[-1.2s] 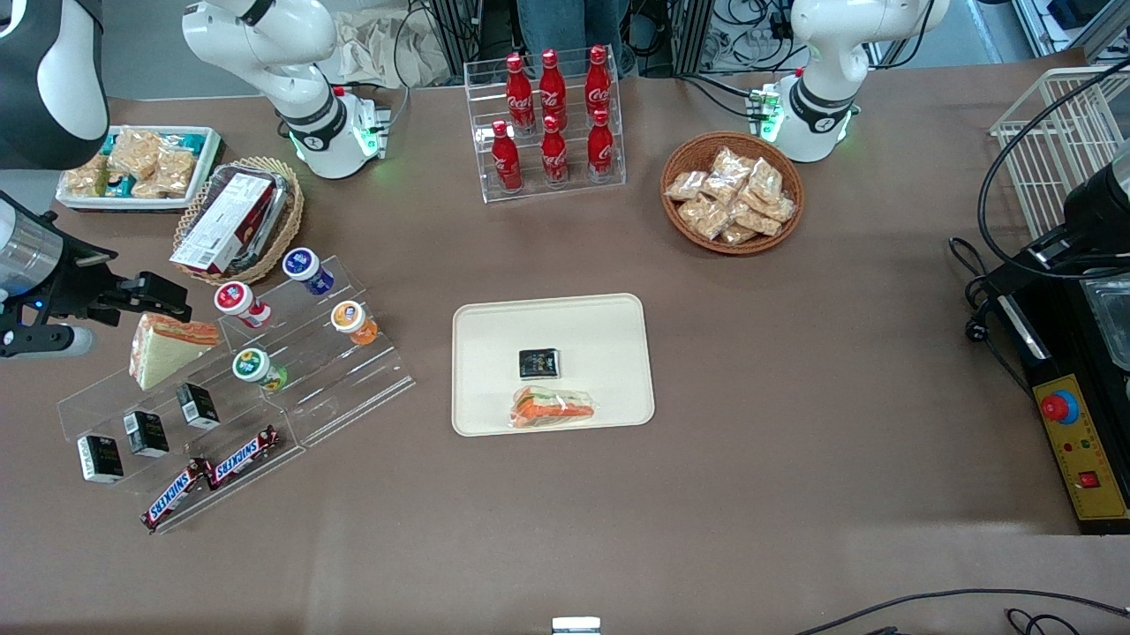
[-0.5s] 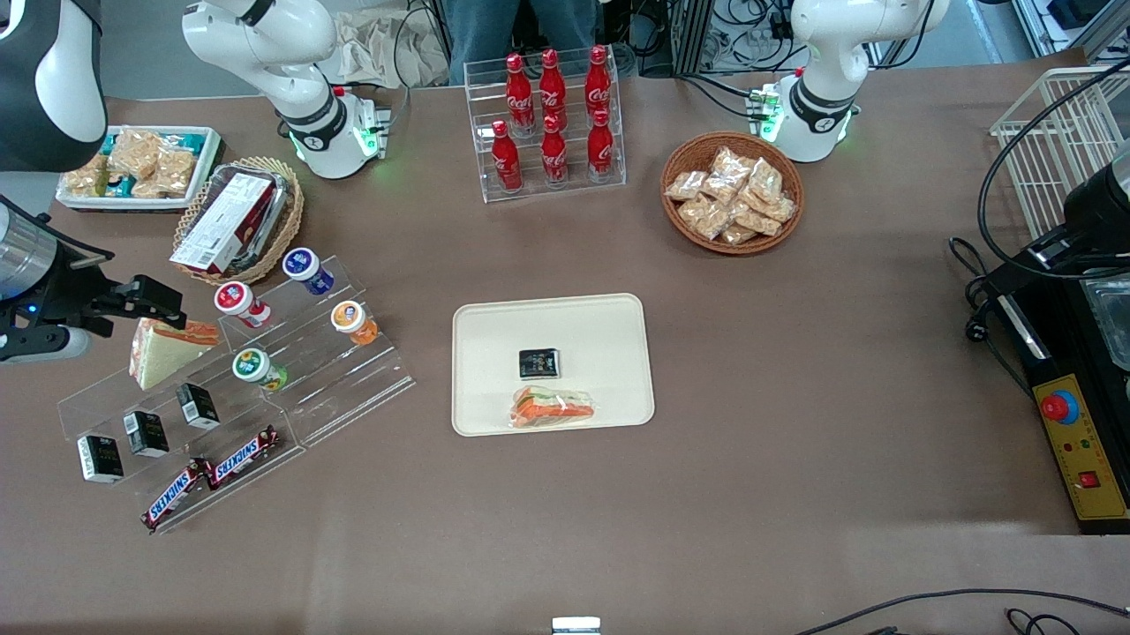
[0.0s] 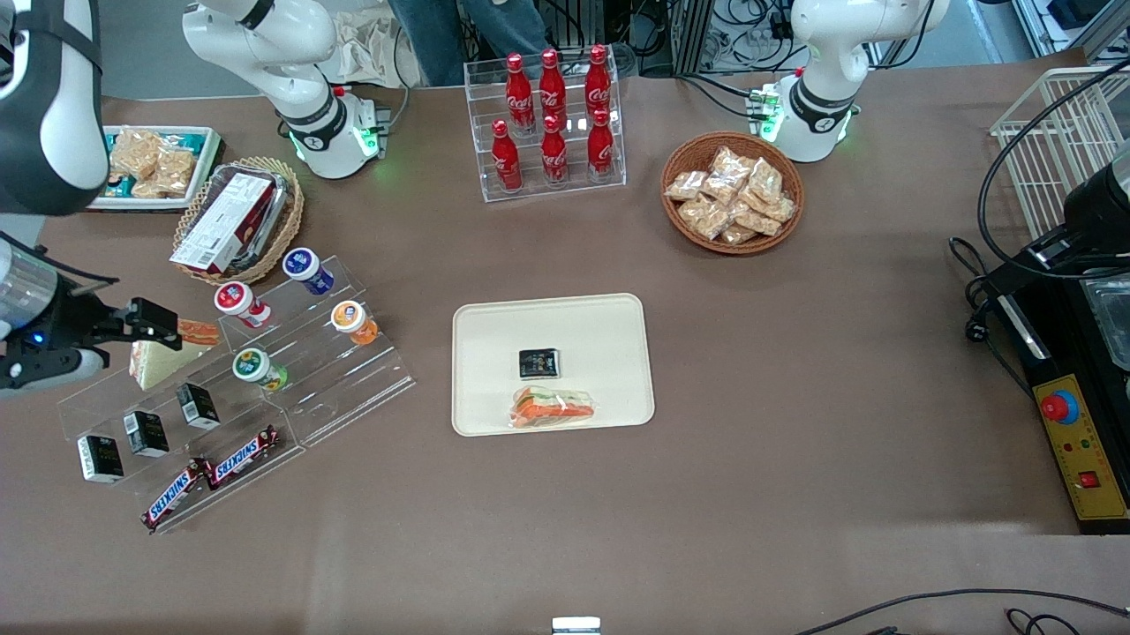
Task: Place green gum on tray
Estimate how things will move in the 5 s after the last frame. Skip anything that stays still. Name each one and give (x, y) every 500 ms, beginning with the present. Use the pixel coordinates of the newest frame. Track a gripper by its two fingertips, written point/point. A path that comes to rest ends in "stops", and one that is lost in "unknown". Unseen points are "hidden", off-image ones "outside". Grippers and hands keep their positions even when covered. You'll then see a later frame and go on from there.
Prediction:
green gum bottle: (260, 369) (260, 369) (260, 369) (260, 369) (260, 369) (260, 369) (261, 369) (278, 363) (308, 352) (339, 342) (404, 327)
gripper: (114, 362)/(180, 346) (152, 392)/(211, 376) (189, 391)/(242, 375) (219, 383)/(269, 367) (230, 380)/(279, 363) (231, 379)/(280, 362) (245, 377)/(274, 367) (244, 377)/(273, 367) (245, 373)/(275, 363) (293, 353)/(324, 346) (384, 322)/(416, 321)

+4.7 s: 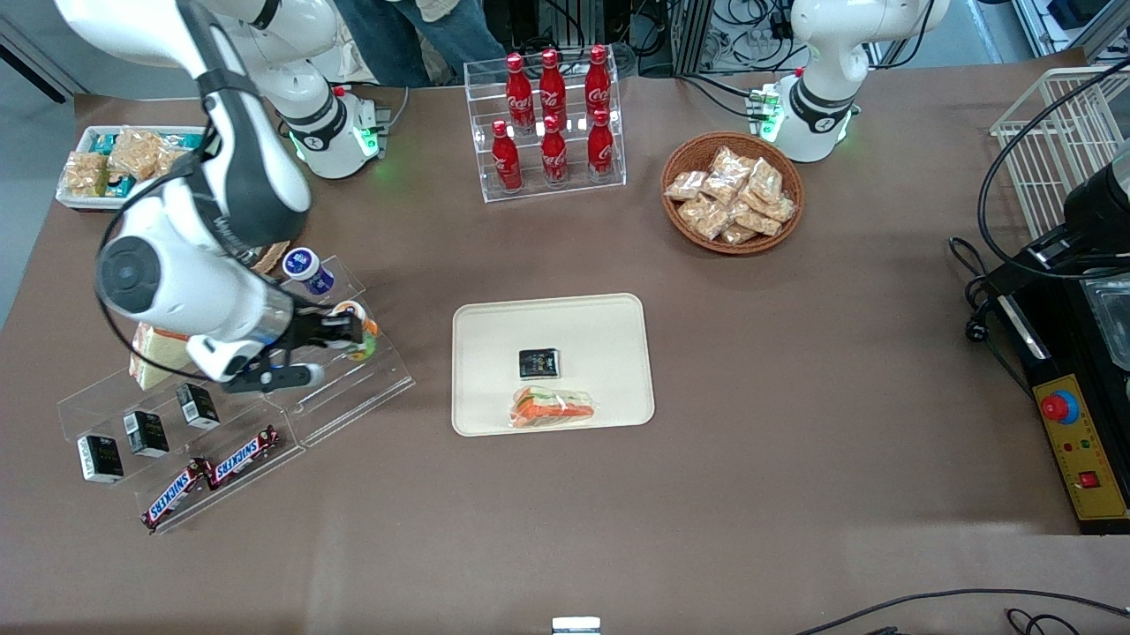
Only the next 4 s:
green gum bottle: (353, 337) (443, 321) (473, 335) (474, 335) (475, 335) hidden hidden (475, 335) (475, 335)
gripper: (331, 341)/(362, 337) (429, 319)/(460, 319) (456, 339)/(485, 339) (455, 344)/(483, 345) (462, 340)/(489, 342) (458, 340)/(494, 342) (453, 343)/(499, 344) (398, 330)/(451, 327) (257, 326)/(317, 320)

